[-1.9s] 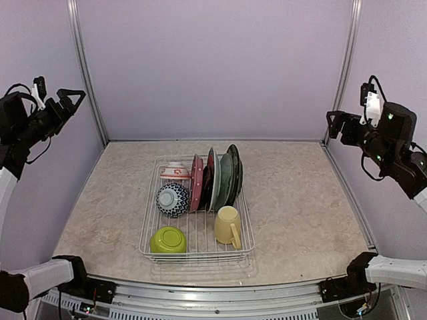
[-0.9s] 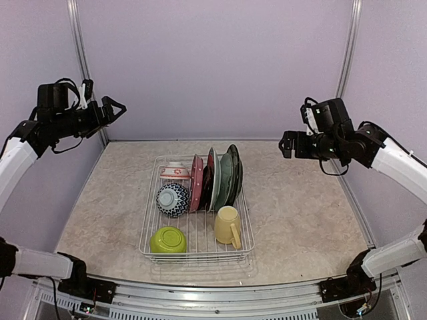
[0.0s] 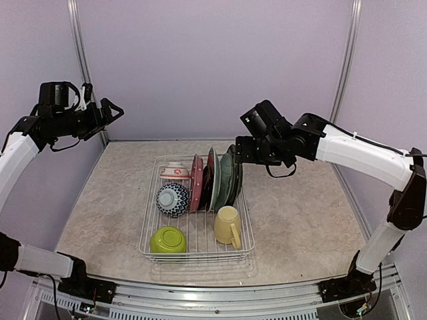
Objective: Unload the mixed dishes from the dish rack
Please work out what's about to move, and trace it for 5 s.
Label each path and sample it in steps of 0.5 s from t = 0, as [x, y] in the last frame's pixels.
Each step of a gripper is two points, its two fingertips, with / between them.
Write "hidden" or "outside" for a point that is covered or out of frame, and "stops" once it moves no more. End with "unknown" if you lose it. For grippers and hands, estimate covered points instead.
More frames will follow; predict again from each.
black-rimmed cream plate: [233, 176] [233, 176] [233, 176] [233, 176] [233, 176] [233, 176] [234, 175] [240, 169] [247, 158] [272, 148] [299, 159]
robot's left gripper: [104, 125]/[123, 112] [98, 125]/[118, 111] [89, 125]/[109, 108] [93, 124]/[112, 108] [98, 126]/[117, 110] [99, 126]/[117, 111] [100, 127]/[119, 112] [102, 130]/[121, 114] [103, 131]/[122, 116] [104, 131]/[123, 116] [107, 132]/[126, 117]
robot's right gripper: [237, 152]/[262, 154] [232, 157]/[252, 156] [234, 160]/[246, 159] [235, 163]/[243, 162] [239, 164]/[241, 163] [240, 163]/[241, 162] [241, 158]/[242, 158] [245, 149]/[247, 149] [252, 137]/[254, 136] [282, 129]/[284, 129] [320, 151]/[321, 151]

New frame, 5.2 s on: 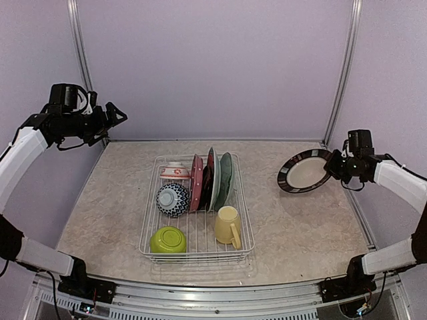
black-rimmed cream plate: [307, 171] [309, 163] stops
robot's left gripper: [108, 132]/[126, 117] [111, 135]/[130, 120] [113, 136]/[132, 122] [116, 137]/[134, 124] [122, 136]/[140, 122] [125, 112]/[135, 85] [114, 96]/[124, 70] [99, 118]/[116, 101] [98, 115]/[116, 101] [100, 114]/[120, 102] [100, 114]/[120, 102]
robot's right gripper: [325, 166]/[326, 167] [327, 163]/[327, 164] [322, 165]/[322, 166] [320, 160]/[325, 166] [321, 159]/[335, 169] [281, 158]/[301, 162] [265, 153]/[286, 156] [232, 152]/[254, 153] [225, 162]/[243, 162] [229, 167]/[241, 167] [231, 170]/[237, 170]

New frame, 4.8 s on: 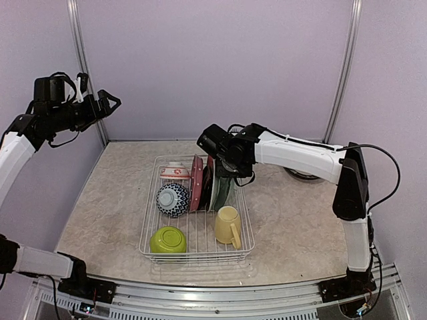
pale green plate: [223, 181] [222, 181] [223, 181] [233, 170] [261, 152] [306, 144] [311, 155] [309, 156] [309, 159] [308, 162] [308, 163]
robot's left gripper: [100, 114]/[120, 102] [100, 114]/[120, 102] [100, 114]/[121, 102] [102, 117]/[123, 106] [106, 104]/[127, 91] [114, 103]/[134, 92] [114, 110]/[135, 102] [116, 109]/[136, 101] [118, 110]/[138, 102] stops
robot's right gripper: [230, 170]/[238, 170] [232, 169]/[235, 169] [233, 167]/[236, 167] [244, 152]/[247, 152] [271, 138]/[274, 139] [324, 137]/[326, 138] [327, 154]/[328, 156] [324, 155]/[325, 156] [323, 159]/[324, 160] [320, 159]/[325, 166] [321, 157]/[333, 170]

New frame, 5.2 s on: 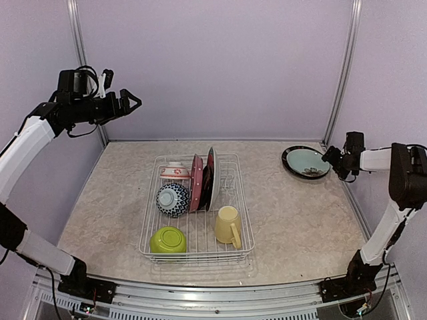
robot's right gripper: [322, 157]/[335, 169] [312, 169]/[328, 177] [287, 166]/[307, 171] [242, 150]/[268, 152] [206, 149]/[234, 149] [209, 161]/[231, 162] [215, 165]/[226, 166] [217, 166]/[223, 166] [220, 167]/[222, 167] stops

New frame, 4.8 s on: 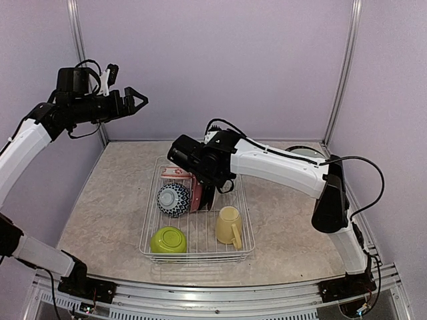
red plate with teal flower: [213, 178] [219, 181] [223, 177] [226, 167] [233, 160] [269, 138] [291, 145] [310, 156] [310, 156] [307, 158] [306, 161]
small dark red floral plate: [206, 188] [212, 191] [215, 191] stops
white wire dish rack: [197, 209] [205, 213] [212, 214] [217, 214] stops
pink polka-dot plate: [196, 183] [202, 187] [206, 188] stops
lime green bowl: [168, 241] [176, 246] [182, 249] [188, 251] stops
blue patterned bowl: [173, 200] [180, 203] [182, 205] stops
yellow mug: [229, 226] [237, 229] [243, 228] [247, 227] stops
robot's left gripper: [127, 107]/[147, 101] [128, 109]/[149, 103] [130, 110]/[150, 103] [131, 111]/[151, 105] [131, 111]/[151, 105] [132, 112]/[152, 105] [134, 113]/[154, 107] [138, 118]/[159, 112] [139, 119]/[159, 113] [140, 120]/[160, 113] [144, 121]/[164, 114]
robot's right gripper: [221, 165]/[222, 164] [224, 166]/[226, 165] [230, 162]/[231, 162] [230, 148]/[232, 147] [243, 138]/[245, 138] [288, 125]/[289, 126] [315, 140]/[316, 141] [329, 156]/[330, 157] [325, 157]/[325, 158] [321, 160]/[324, 165] [316, 161]/[330, 174]

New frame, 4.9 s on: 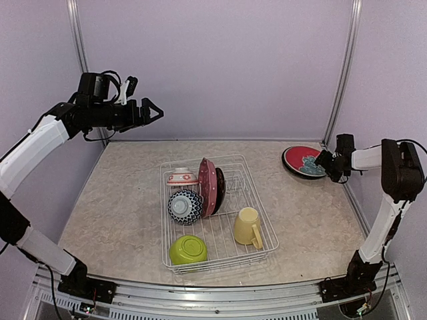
small dark red floral plate: [218, 191] [218, 191] [218, 191] [218, 191] [218, 191] [218, 191] [219, 190] [222, 185] [229, 177] [245, 174] [265, 164]
robot's left gripper: [143, 120]/[163, 114] [148, 121]/[168, 116] [148, 122]/[168, 116] [149, 122]/[169, 116] [150, 123]/[170, 117] [151, 124]/[170, 117] [152, 125]/[171, 119] [152, 126]/[172, 119] stops
robot's right gripper: [315, 161]/[328, 173] [299, 152]/[320, 161] [244, 159]/[266, 164] [220, 173]/[236, 176] [215, 179]/[227, 180] [218, 178]/[224, 178] [222, 177]/[224, 177] [227, 172]/[228, 172] [237, 160]/[238, 160] [259, 160]/[260, 160] [287, 154]/[288, 154]

